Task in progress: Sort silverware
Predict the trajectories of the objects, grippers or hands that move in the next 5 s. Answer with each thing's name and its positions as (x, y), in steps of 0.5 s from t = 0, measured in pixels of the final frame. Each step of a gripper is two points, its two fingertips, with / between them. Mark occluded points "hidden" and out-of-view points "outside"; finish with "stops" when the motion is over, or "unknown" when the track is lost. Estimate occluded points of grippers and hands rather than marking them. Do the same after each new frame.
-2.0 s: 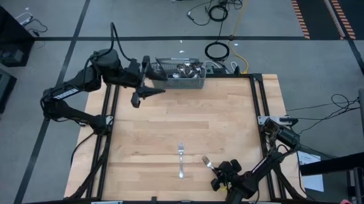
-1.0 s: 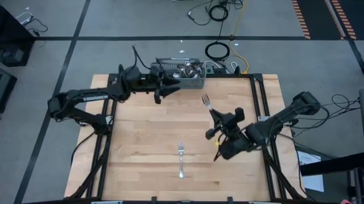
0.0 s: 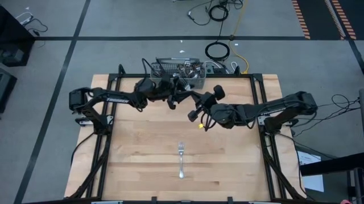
silver fork: (191, 91) (191, 88) (196, 76) (197, 66) hidden hidden hidden (195, 71) stops
silver fork: (181, 160) (181, 160) (181, 160) (181, 160) (181, 160) (181, 160) (181, 160) (181, 160) (181, 160) (181, 160) (188, 153)
robot's left gripper: (194, 86)/(193, 92) (195, 83)/(195, 84) (194, 70)/(194, 70) (195, 60)/(195, 60) (204, 50)/(204, 51) (206, 62)/(206, 62) (206, 64)/(207, 66) (202, 55)/(203, 61) (153, 59)/(153, 68) (139, 79)/(137, 87) (140, 81)/(138, 90)
robot's right gripper: (192, 92)/(192, 92) (191, 91)/(191, 91) (202, 87)/(207, 84) (216, 91)/(221, 88) (214, 98)/(219, 94) (214, 99)/(220, 95) (214, 102)/(219, 97) (211, 115)/(215, 110) (187, 147)/(190, 142) (180, 154)/(183, 150) (183, 157)/(186, 155)

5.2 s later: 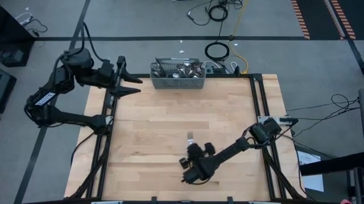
silver fork: (192, 149) (205, 150) (207, 151) (204, 151) (203, 152) (199, 134) (193, 103) (182, 73) (187, 59) (209, 56) (208, 58)
robot's left gripper: (142, 82)/(140, 90) (153, 79)/(152, 87) (168, 86)/(168, 92) (169, 86)/(169, 92) (169, 86)/(169, 92) (169, 84)/(169, 91) (166, 78)/(167, 84) (161, 75)/(161, 81) (155, 73)/(155, 80) (154, 69)/(155, 75) (153, 67)/(155, 74)
robot's right gripper: (194, 151)/(195, 150) (205, 144)/(205, 144) (209, 148)/(211, 148) (201, 148)/(208, 147) (203, 150)/(203, 150) (199, 138)/(199, 138) (200, 99)/(200, 99) (190, 69)/(190, 69) (184, 59)/(184, 59) (205, 60)/(205, 60) (205, 59)/(205, 59)

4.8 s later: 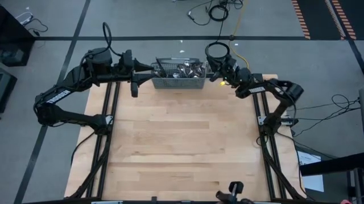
silver fork: (211, 58) (204, 58) (202, 62) (201, 66) (198, 70) stops
robot's left gripper: (153, 67)/(155, 74) (153, 67)/(155, 74) (153, 67)/(155, 74) (153, 69)/(154, 76) (152, 69)/(152, 77) (103, 72)/(100, 82) (134, 94)/(130, 101) (142, 106)/(139, 113) (139, 113)/(136, 118) (140, 116)/(138, 121) (141, 115)/(140, 119)
robot's right gripper: (207, 57)/(207, 57) (202, 57)/(202, 57) (201, 58)/(201, 58) (200, 59)/(201, 58) (203, 61)/(202, 58) (257, 95)/(252, 90) (242, 107)/(238, 104) (234, 135)/(231, 130) (244, 136)/(241, 131) (232, 133)/(231, 128) (231, 132)/(230, 128)

